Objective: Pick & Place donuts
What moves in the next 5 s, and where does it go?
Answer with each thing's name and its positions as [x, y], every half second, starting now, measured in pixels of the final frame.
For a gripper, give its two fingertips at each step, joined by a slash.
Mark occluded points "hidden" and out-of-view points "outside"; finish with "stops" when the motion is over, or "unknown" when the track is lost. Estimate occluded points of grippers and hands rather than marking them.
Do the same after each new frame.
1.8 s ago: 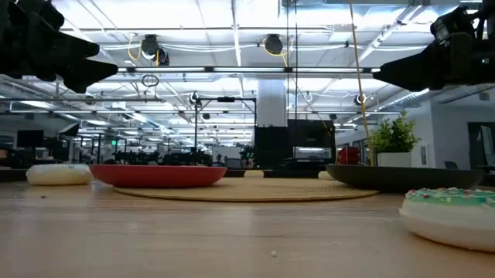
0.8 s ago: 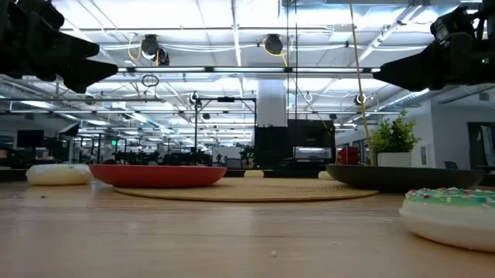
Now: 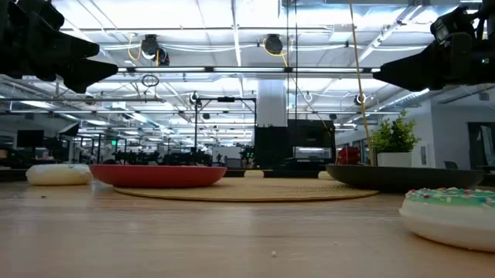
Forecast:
white iced donut: [329, 175] [329, 175] [329, 175] [329, 175] [329, 175] [329, 175] [329, 175] [329, 175] [327, 175] [322, 163] [328, 135]
robot's right gripper: [380, 74]/[376, 80] [380, 74]/[376, 80] [380, 72]/[376, 79] [377, 56]/[377, 79] [359, 69]/[370, 78] [321, 140]/[335, 140] [319, 169]/[333, 166] [325, 177]/[339, 174] [325, 178]/[335, 176] [322, 170]/[330, 169] [325, 133]/[332, 135]

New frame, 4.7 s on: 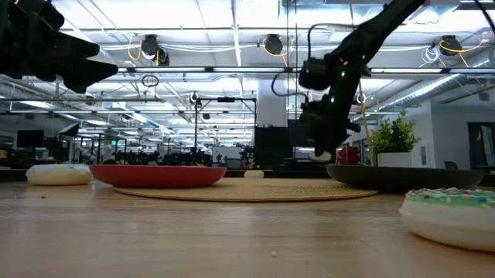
white iced donut: [320, 156] [338, 129] [380, 139] [414, 161] hidden hidden hidden hidden hidden hidden hidden
robot's right gripper: [319, 157]/[327, 157] [336, 121]/[342, 124] [382, 135]/[385, 138] [415, 165]/[418, 168] [410, 169]/[413, 171] [405, 167]/[411, 171] [368, 138]/[373, 149] [360, 5]/[339, 45] outside outside outside

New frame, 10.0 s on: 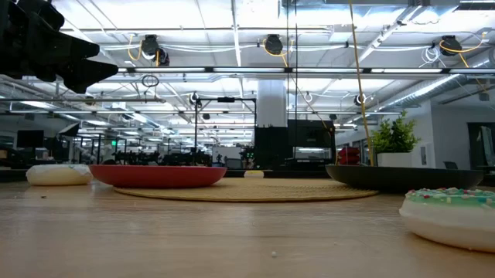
pink iced donut: hidden hidden [428, 36] [425, 92] [431, 150] [441, 165] [441, 166] [442, 166] hidden hidden hidden
robot's right gripper: outside outside [466, 22]/[434, 42] [409, 80]/[404, 84] [446, 151]/[443, 149] [448, 162]/[446, 161] [453, 162]/[449, 163] [453, 162]/[447, 162] [452, 158]/[447, 160] [415, 89]/[407, 109] outside

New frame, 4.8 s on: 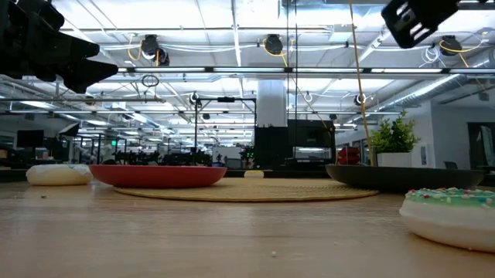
green sprinkled donut: [456, 219] [456, 219] [456, 219] [456, 219] [456, 219] [461, 218] [463, 217] [462, 217] [460, 201] [459, 174] [458, 147]
robot's right gripper: outside outside/[414, 61] outside/[417, 130] outside/[402, 147] outside/[394, 183] outside/[416, 193] outside/[423, 194] outside/[418, 187] outside/[416, 183] outside/[415, 183] outside/[413, 165]

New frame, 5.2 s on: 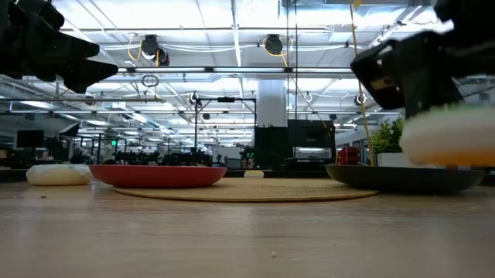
green sprinkled donut: [458, 137] [456, 100] [435, 113] [401, 160] [415, 151] [392, 105] [379, 114] [372, 135] [370, 151] [367, 167] [367, 167]
robot's right gripper: outside/[409, 124] outside/[411, 75] [406, 93]/[372, 111] [394, 154]/[382, 155] [426, 143]/[411, 144] [390, 87]/[385, 91] [394, 118]/[395, 117] [361, 135]/[364, 135] [367, 161]/[371, 159] [367, 167]/[371, 166] [367, 167]/[370, 166]

